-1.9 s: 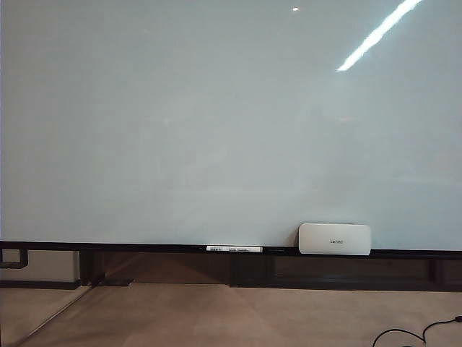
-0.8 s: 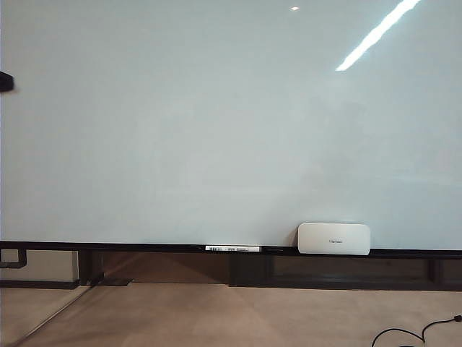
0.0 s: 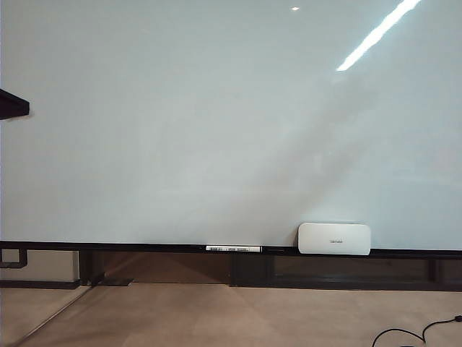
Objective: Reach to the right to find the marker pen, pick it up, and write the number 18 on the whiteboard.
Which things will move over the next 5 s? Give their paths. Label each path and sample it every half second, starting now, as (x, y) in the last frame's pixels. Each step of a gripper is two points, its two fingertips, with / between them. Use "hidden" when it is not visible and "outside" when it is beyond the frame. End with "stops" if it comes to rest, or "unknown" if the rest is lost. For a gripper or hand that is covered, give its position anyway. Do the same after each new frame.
robot's left gripper: (60, 144)/(60, 144) (59, 144)/(59, 144) (55, 150)/(55, 150) (54, 157)/(54, 157) (62, 150)/(62, 150) (56, 156)/(56, 156) (48, 172)/(48, 172) (49, 177)/(49, 177) (45, 178)/(45, 178) (40, 186)/(40, 186) (35, 191)/(35, 191)

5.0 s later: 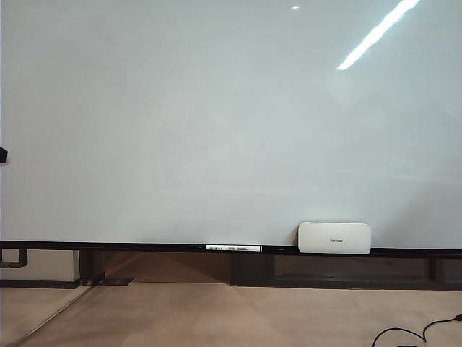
robot's left gripper: (35, 191)/(35, 191) (32, 192)/(32, 192) (31, 194)/(31, 194) (31, 194)/(31, 194) (31, 194)/(31, 194) (29, 194)/(29, 194) (29, 195)/(29, 195) (29, 193)/(29, 193) (32, 178)/(32, 178) (35, 168)/(35, 168) (50, 164)/(50, 164)

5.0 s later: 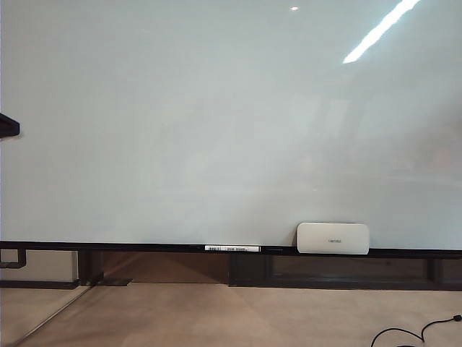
robot's left gripper: (49, 164)/(49, 164) (54, 169)/(54, 169) (58, 157)/(58, 157) (56, 87)/(56, 87) (52, 61)/(52, 61) outside outside outside outside outside outside

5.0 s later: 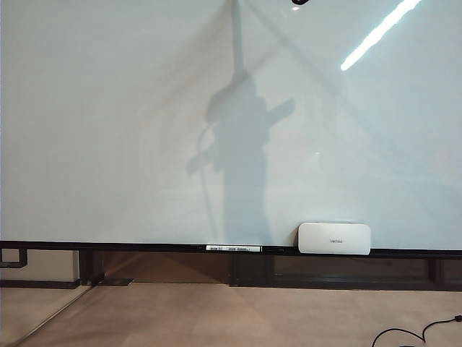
white marker pen: hidden (254, 16) (254, 47) hidden hidden hidden hidden hidden hidden hidden (271, 45)
robot's right gripper: outside (261, 25)/(266, 24) (262, 59)/(267, 59) outside outside outside outside outside outside (282, 22)/(288, 21) (282, 63)/(287, 62)

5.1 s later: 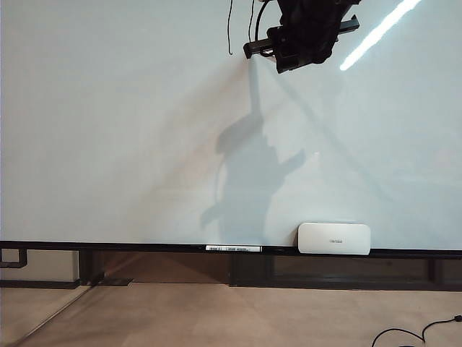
white marker pen: (271, 51) hidden hidden hidden hidden hidden hidden hidden hidden (293, 32) (296, 54)
robot's right gripper: (282, 68)/(288, 67) (279, 8)/(285, 7) outside outside (284, 0)/outside (282, 4)/(288, 3) (296, 7)/(301, 6) (306, 9)/(311, 7) (306, 24)/(312, 22) (307, 53)/(313, 51) (307, 67)/(313, 65)

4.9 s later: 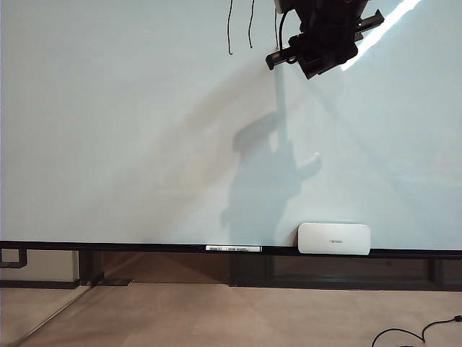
white marker pen: (296, 54) hidden hidden hidden hidden (263, 21) (263, 33) (262, 46) (267, 48) (271, 53) hidden
robot's right gripper: (310, 73)/(315, 71) (287, 31)/(293, 30) (283, 38)/(288, 37) (285, 40)/(290, 39) (301, 40)/(307, 38) (293, 27)/(299, 25) (279, 63)/(285, 62) (277, 60)/(283, 59) (285, 63)/(290, 61) (294, 69)/(300, 67) (317, 39)/(323, 36)

